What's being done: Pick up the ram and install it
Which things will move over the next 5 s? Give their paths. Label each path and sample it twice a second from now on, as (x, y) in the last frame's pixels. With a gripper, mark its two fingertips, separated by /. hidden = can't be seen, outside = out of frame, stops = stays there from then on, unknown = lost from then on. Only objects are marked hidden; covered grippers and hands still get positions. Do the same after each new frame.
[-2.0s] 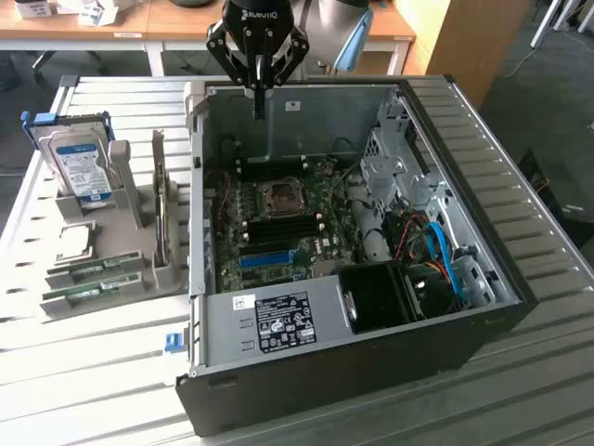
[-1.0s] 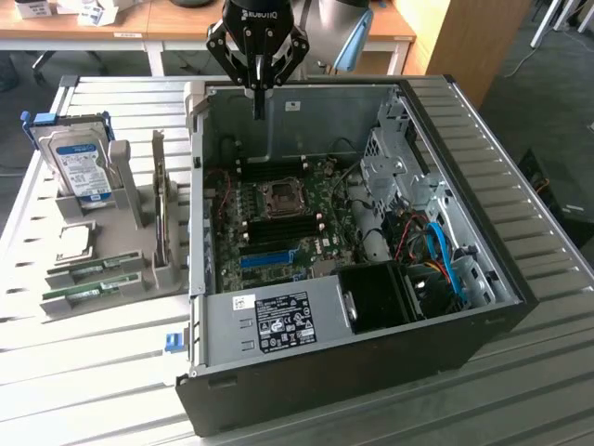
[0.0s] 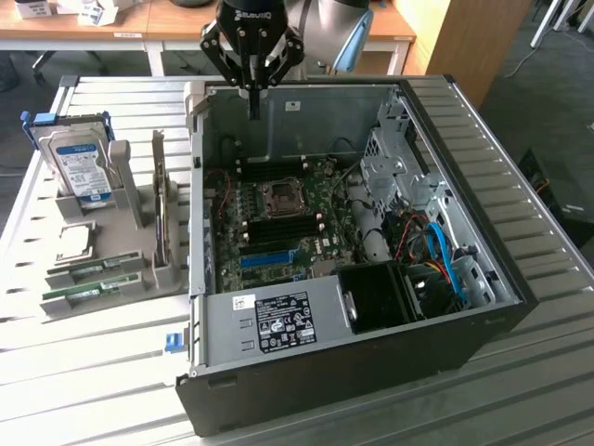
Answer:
black Robotiq gripper: (251, 119)/(257, 119) (242, 121)/(248, 121) (232, 122)/(238, 122) (220, 123)/(226, 123) (210, 124)/(216, 124) (201, 125)/(207, 124) (193, 126)/(198, 125) (183, 126)/(189, 126) (176, 127)/(183, 127) (168, 128)/(175, 128) (160, 130)/(167, 130)

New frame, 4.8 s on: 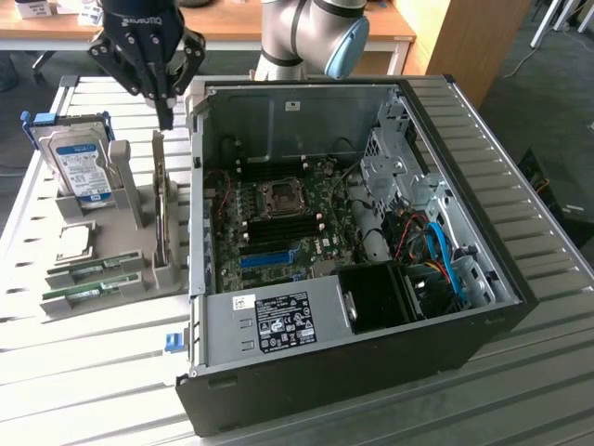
black Robotiq gripper: (163, 129)/(170, 129) (156, 130)/(162, 130) (148, 132)/(155, 131) (140, 133)/(147, 132) (132, 134)/(140, 133) (126, 135)/(133, 134) (114, 136)/(122, 136) (103, 137)/(110, 137) (92, 138)/(100, 138) (82, 139)/(89, 139) (72, 141)/(79, 141)

